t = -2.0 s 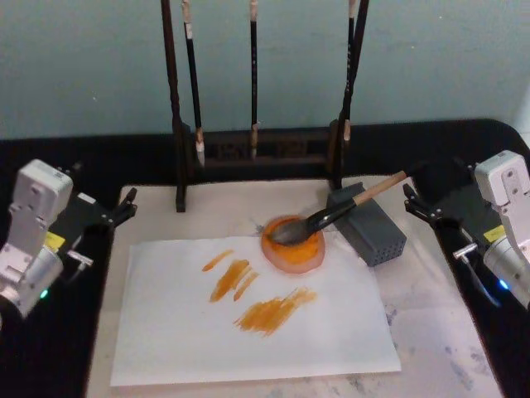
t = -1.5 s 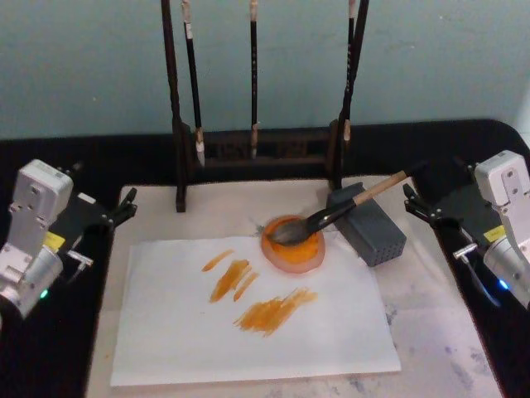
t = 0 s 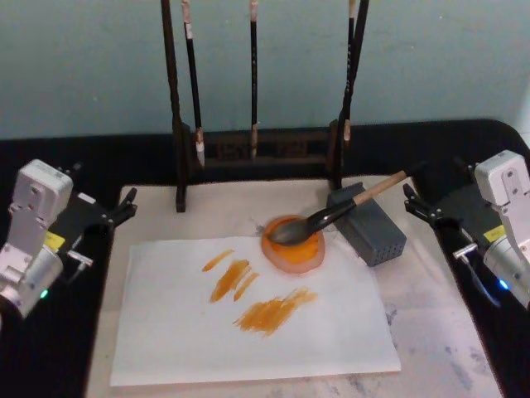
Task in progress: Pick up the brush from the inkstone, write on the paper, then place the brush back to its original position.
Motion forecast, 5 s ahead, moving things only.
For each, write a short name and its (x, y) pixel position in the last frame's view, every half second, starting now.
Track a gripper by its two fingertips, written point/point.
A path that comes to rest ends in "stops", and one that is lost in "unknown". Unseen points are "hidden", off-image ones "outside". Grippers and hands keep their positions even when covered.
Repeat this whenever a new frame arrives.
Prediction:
robot's right gripper: (406, 185)/(454, 157) (406, 185)/(454, 157) (406, 176)/(454, 154) (416, 178)/(457, 176) (414, 192)/(440, 208) (391, 181)/(412, 198) (386, 167)/(405, 186) (378, 162)/(397, 181) (378, 162)/(397, 181) (382, 165)/(393, 177) (387, 170)/(391, 174)

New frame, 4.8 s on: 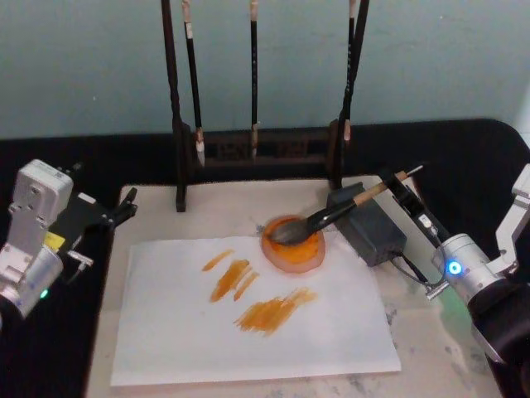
large calligraphy brush: (335, 212) (333, 210) (330, 205) (333, 189) (337, 174) (330, 177) (305, 219) (282, 257) (285, 266) (301, 257) (302, 245)
robot's right gripper: (386, 169)/(391, 175) (384, 167)/(387, 171) (373, 155)/(378, 158) (374, 130)/(380, 131) (357, 112)/(364, 110) (340, 111)/(346, 105) (314, 150)/(320, 143) (285, 193)/(290, 186) (287, 207)/(292, 200) (307, 199)/(312, 192) (325, 191)/(330, 185)

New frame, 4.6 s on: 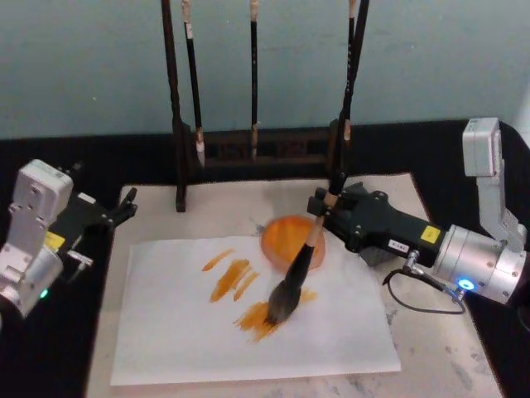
large calligraphy brush: (305, 255) (301, 243) (297, 231) (277, 246) (275, 257) (288, 255) (302, 248) (295, 234) (309, 207) (337, 192) (341, 197)
robot's right gripper: (311, 198)/(317, 191) (325, 188)/(331, 182) (305, 173)/(310, 166) (279, 182)/(285, 175) (283, 202)/(288, 195) (302, 198)/(307, 192) (319, 190)/(325, 185) (315, 178)/(321, 173) (343, 143)/(348, 142) (384, 132)/(388, 135) (391, 158)/(394, 163)

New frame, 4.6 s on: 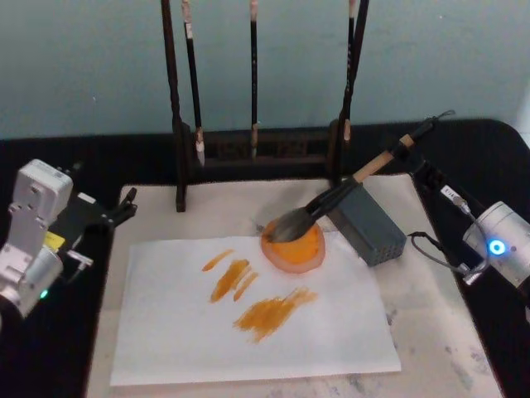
large calligraphy brush: (343, 190) (341, 198) (339, 207) (337, 216) stops
robot's right gripper: (388, 134)/(392, 137) (390, 159)/(392, 164) (385, 168)/(387, 173) (387, 170)/(389, 175) (388, 170)/(391, 175) (389, 170)/(391, 176) (389, 170)/(391, 176) (384, 164)/(392, 180) (383, 158)/(395, 186) (393, 158)/(406, 187) (412, 169)/(432, 194)

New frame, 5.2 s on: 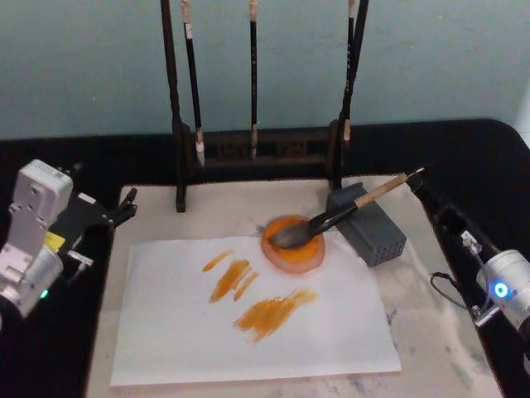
robot's right gripper: (414, 176)/(444, 194) (407, 178)/(453, 176) (390, 172)/(440, 159) (368, 175)/(415, 159) (363, 166)/(410, 149) (367, 161)/(415, 143) stops

